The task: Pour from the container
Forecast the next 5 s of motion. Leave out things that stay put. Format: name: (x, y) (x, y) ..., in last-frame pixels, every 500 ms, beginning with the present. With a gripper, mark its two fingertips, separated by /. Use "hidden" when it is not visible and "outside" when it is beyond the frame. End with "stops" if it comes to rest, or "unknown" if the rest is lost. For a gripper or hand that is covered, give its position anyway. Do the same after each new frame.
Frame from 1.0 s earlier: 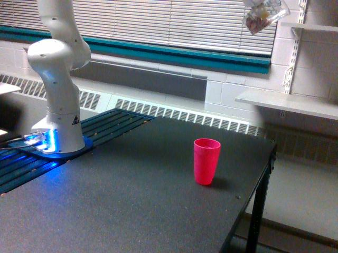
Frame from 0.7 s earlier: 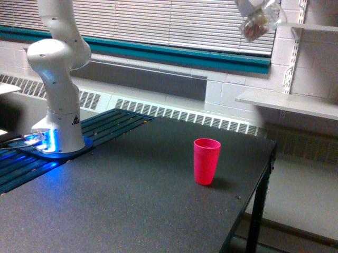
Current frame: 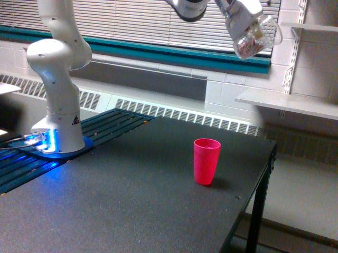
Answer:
clear plastic cup: (257, 37) (244, 59) (229, 75) (213, 96) (200, 111) (192, 119) (188, 124) (186, 127) (187, 127) stops
red and white candies: (247, 47) (232, 69) (217, 85) (202, 104) (189, 119) (182, 126) (178, 131) (176, 133) (178, 132) stops
gripper: (256, 40)/(255, 41) (243, 61)/(242, 62) (227, 78)/(227, 78) (210, 99)/(209, 99) (198, 115)/(198, 116) (191, 123)/(191, 124) (185, 127)/(185, 127) (183, 130)/(182, 131) (188, 127)/(187, 128) stops

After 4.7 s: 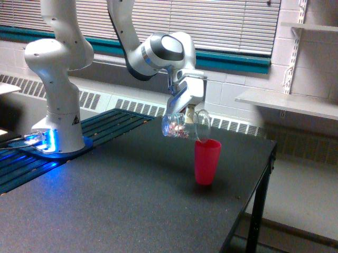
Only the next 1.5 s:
red and white candies: (177, 130) (178, 130) (186, 131) hidden

